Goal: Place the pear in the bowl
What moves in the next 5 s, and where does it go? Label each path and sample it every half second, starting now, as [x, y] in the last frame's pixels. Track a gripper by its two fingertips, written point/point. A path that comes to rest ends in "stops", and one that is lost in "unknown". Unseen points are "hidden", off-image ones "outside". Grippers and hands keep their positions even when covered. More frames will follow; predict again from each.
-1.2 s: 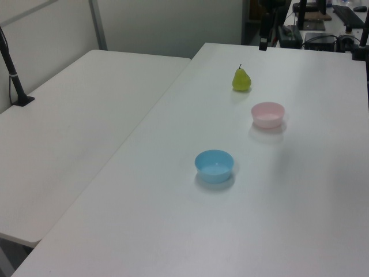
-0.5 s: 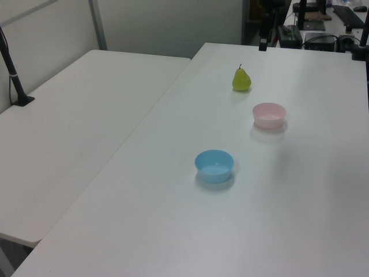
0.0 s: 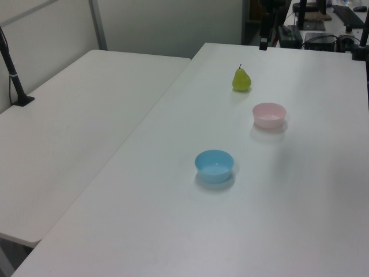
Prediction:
green pear: [242, 80] [242, 80] [242, 80] [242, 80] [242, 80] [242, 80] [242, 80] [245, 69] [251, 45] [261, 42] [268, 54]
gripper: [267, 42]/[263, 51] [264, 37]/[262, 47] [258, 40]/[254, 50] [251, 59]/[246, 70] [247, 67]/[241, 77] [243, 73]/[239, 83] [242, 77]/[238, 83] [245, 70]/[241, 77] [250, 42]/[248, 48] [258, 27]/[257, 33] [267, 50]/[267, 56]

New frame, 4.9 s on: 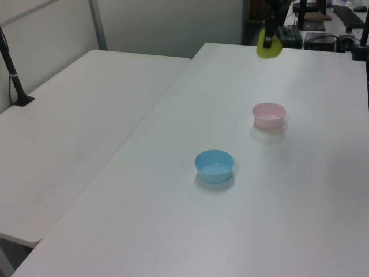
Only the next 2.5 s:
green pear: [269, 44] [265, 81] [263, 101] [269, 108] stops
gripper: [266, 42]/[266, 48] [263, 77]/[263, 85] [260, 98]/[261, 107] [265, 106]/[266, 115] [268, 97]/[269, 111] [267, 56]/[264, 69]

